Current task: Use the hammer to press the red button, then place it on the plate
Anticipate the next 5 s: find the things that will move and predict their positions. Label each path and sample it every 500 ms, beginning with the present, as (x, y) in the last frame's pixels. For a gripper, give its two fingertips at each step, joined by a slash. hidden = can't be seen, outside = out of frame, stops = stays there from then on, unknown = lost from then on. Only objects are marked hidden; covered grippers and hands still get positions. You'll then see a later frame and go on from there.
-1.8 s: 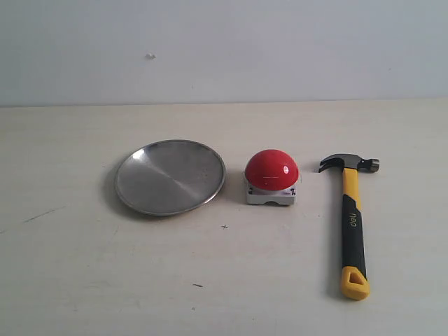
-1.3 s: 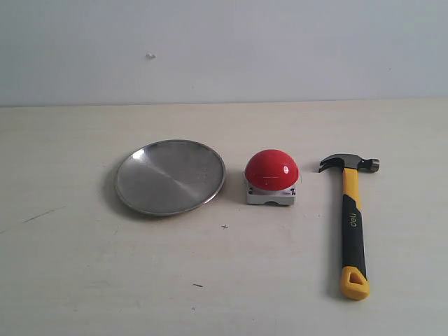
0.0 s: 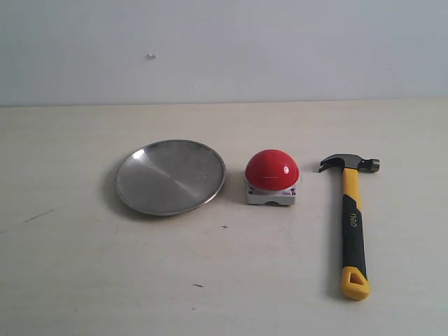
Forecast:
yellow and black claw hammer: (352, 219) (352, 219) (352, 219) (352, 219) (352, 214) (353, 206) (364, 187) (395, 149) hidden (413, 53) (403, 150)
robot's left gripper: outside outside outside outside outside outside outside outside outside outside (12, 125)/(14, 120)
robot's right gripper: outside (407, 139)/(407, 139) (352, 170)/(365, 173) (333, 174)/(367, 182) (331, 190)/(365, 196) (341, 183)/(359, 186) (344, 146)/(362, 150) (408, 57)/(432, 61) outside (392, 55)/(414, 61) (367, 51)/(388, 58)

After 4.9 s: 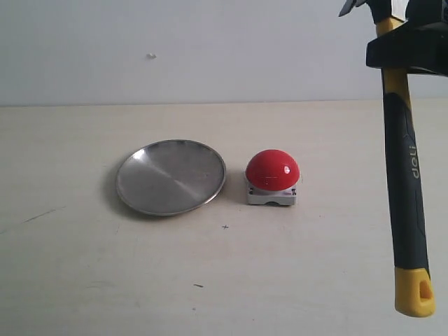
yellow and black claw hammer: (403, 150) (406, 151) (411, 153) (409, 158) (402, 165) (399, 167) (396, 162) (389, 150) (382, 139) (343, 123) (270, 111)
robot's left gripper: outside (195, 166)/(210, 165) (318, 154)/(365, 166) (360, 159)/(430, 173) (376, 180)/(443, 196) (382, 185)/(437, 198) (400, 193)/(437, 200) (399, 194)/(433, 200) (383, 164)/(415, 169) (350, 129)/(378, 135) (291, 113)/(314, 119)
robot's right gripper: (368, 52)/(388, 58) (366, 55)/(387, 61) (374, 64)/(395, 68) (380, 67)/(401, 73) (369, 83)/(390, 90) (369, 83)/(390, 91) (369, 82)/(390, 90) (369, 82)/(390, 90) (365, 81)/(390, 91) (368, 62)/(393, 75) (361, 65)/(395, 81)

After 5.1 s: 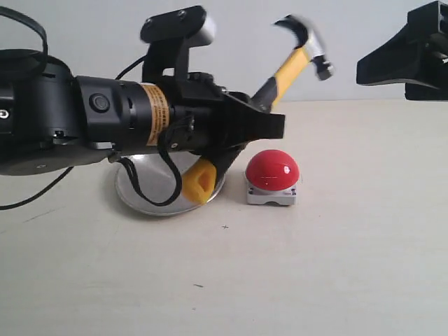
yellow and black claw hammer: (255, 108) (248, 116) (209, 136) (211, 152) (202, 170) (218, 171) (218, 175) (192, 100) (130, 82) (144, 120) (157, 149)
robot's left gripper: (257, 118)/(278, 120) (238, 127)/(258, 131) (198, 144)/(218, 153) (198, 161)/(217, 172) (191, 178)/(209, 188) (206, 177)/(222, 187) (208, 187)/(223, 196) (181, 107)/(200, 114) (124, 93)/(139, 88) (132, 155)/(146, 149) (156, 156)/(168, 149)
robot's right gripper: (358, 73)/(404, 90) (386, 65)/(423, 70) outside outside (435, 208)/(440, 205) (435, 224)/(440, 222) stops

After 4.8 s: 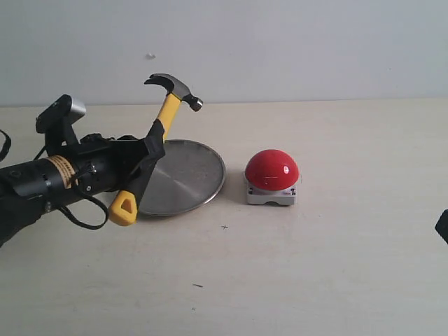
yellow and black claw hammer: (153, 144) (162, 156) (165, 161) (168, 167) (172, 174) stops
robot's left gripper: (151, 153)/(164, 147) (161, 167)/(172, 160) (167, 169)/(178, 162) (167, 179)/(178, 172) (165, 182)/(183, 170) (148, 153)/(149, 153) (63, 131)/(63, 131) outside outside outside outside

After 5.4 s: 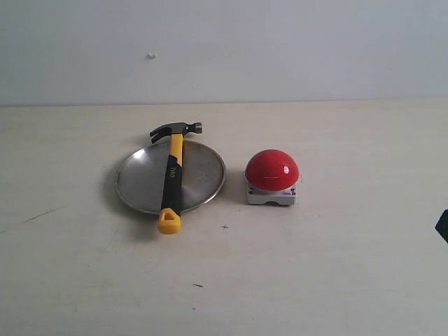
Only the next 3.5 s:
robot's right gripper: (437, 223)/(442, 221) (437, 223)/(442, 221) (437, 223)/(442, 221) outside outside outside outside outside

